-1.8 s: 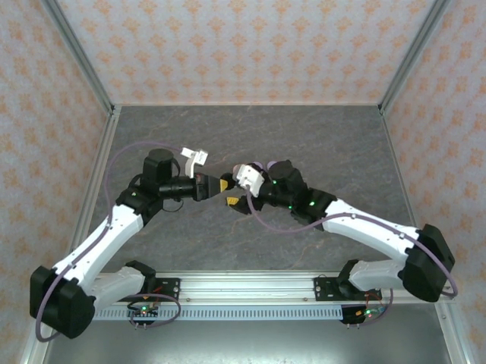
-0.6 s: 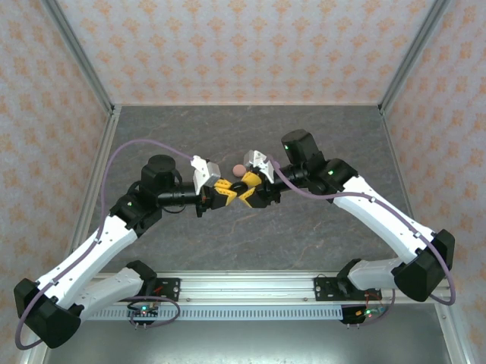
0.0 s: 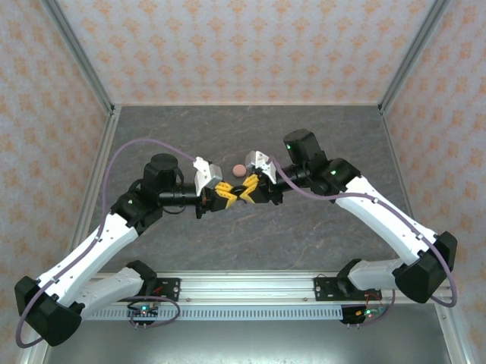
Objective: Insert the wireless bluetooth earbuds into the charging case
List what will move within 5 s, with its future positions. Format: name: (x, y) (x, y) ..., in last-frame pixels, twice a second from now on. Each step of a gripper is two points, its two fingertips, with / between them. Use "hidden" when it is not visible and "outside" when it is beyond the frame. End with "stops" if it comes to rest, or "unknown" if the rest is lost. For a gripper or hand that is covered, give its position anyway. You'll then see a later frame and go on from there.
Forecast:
black charging case: (238, 190) (238, 191) (238, 190) (239, 189) (240, 188) (239, 188) (238, 188) (230, 191) (223, 193) stops
robot's left gripper: (235, 193)/(236, 196) (236, 189)/(239, 200) (239, 194)/(240, 198) (239, 191)/(240, 196) (240, 192)/(241, 196) (240, 191)/(241, 195) (240, 192)/(242, 196) (231, 198)/(232, 202) (224, 198)/(225, 202) stops
robot's right gripper: (243, 194)/(243, 190) (243, 194)/(244, 191) (243, 194)/(243, 190) (246, 197)/(249, 176) (242, 191)/(248, 170) (243, 181)/(252, 162) (245, 175)/(255, 157) (258, 166)/(272, 159) (241, 187)/(254, 183) (238, 195)/(246, 191) (239, 198)/(245, 195)

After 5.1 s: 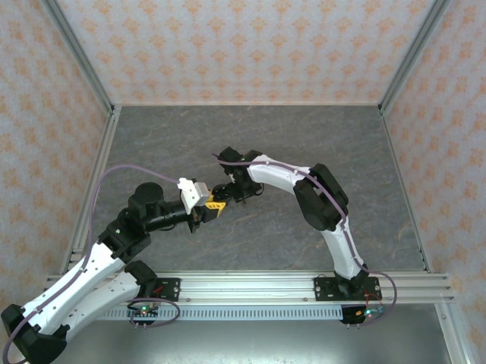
robot's right gripper: (240, 198)/(245, 196) (247, 192)/(251, 191) (250, 170)/(253, 169) (233, 179)/(236, 177) (227, 180)/(231, 178) (228, 178)/(232, 176) (227, 179)/(231, 178) (228, 179)/(242, 174) (255, 181)/(268, 179) (232, 197)/(242, 195) (223, 199)/(230, 198)

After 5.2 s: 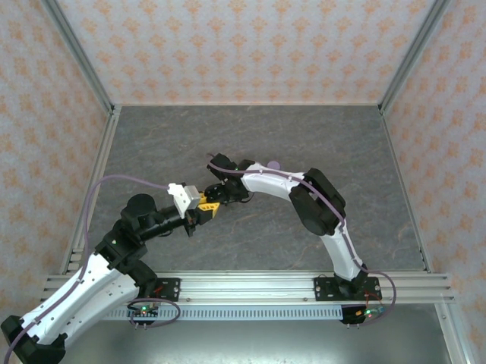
black charging case: (214, 193) (215, 194) (225, 195) (233, 199) stops
robot's left gripper: (216, 199)/(218, 203) (217, 199)/(219, 203) (227, 200)/(228, 203) (234, 204)/(236, 208) stops
robot's right gripper: (224, 199)/(229, 198) (234, 200)/(238, 200) (251, 173)/(255, 172) (244, 186)/(247, 182) (235, 191)/(237, 186) (231, 193)/(233, 189) (229, 193)/(232, 188) (229, 194)/(231, 189) (228, 198)/(233, 189) (242, 182)/(257, 163) (235, 188)/(253, 172)

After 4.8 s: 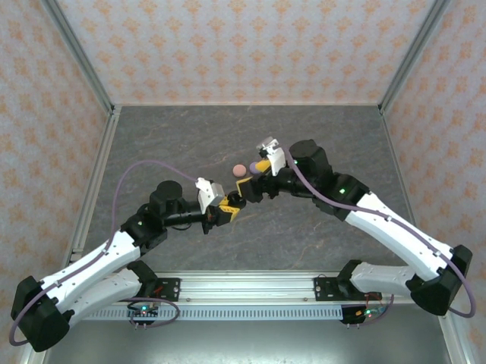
black charging case: (236, 200) (236, 200) (235, 198) (235, 197) (235, 196) (235, 196) (235, 199) (242, 199) (257, 193) stops
robot's left gripper: (237, 205)/(239, 209) (236, 202)/(238, 206) (236, 202)/(238, 206) (236, 201)/(237, 205) (236, 201)/(237, 205) (236, 201)/(237, 205) (236, 201)/(238, 205) (240, 200)/(242, 203) (256, 197)/(259, 199) (257, 198)/(261, 200) (248, 194)/(259, 198)
robot's right gripper: (239, 183)/(256, 167) (233, 191)/(251, 176) (233, 195)/(251, 180) (235, 198)/(253, 183) (234, 195)/(253, 180) (229, 202)/(241, 192) (233, 201)/(240, 189) (266, 175)/(293, 171) (286, 183)/(314, 184) (291, 184)/(320, 185) (296, 183)/(326, 183)

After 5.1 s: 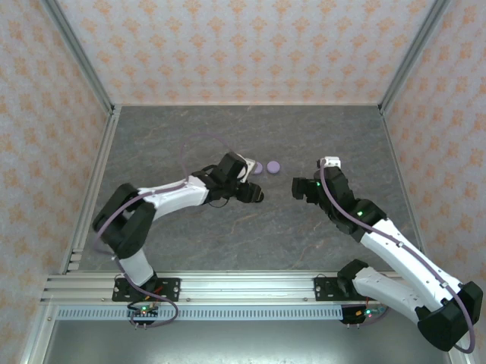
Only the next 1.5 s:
robot's left gripper: (245, 188)/(257, 192) (185, 163)/(208, 166) (141, 170)/(166, 169) (151, 174)/(174, 174)
robot's right gripper: (300, 180)/(329, 181) (331, 168)/(360, 176) (333, 173)/(359, 180) (335, 161)/(360, 169)

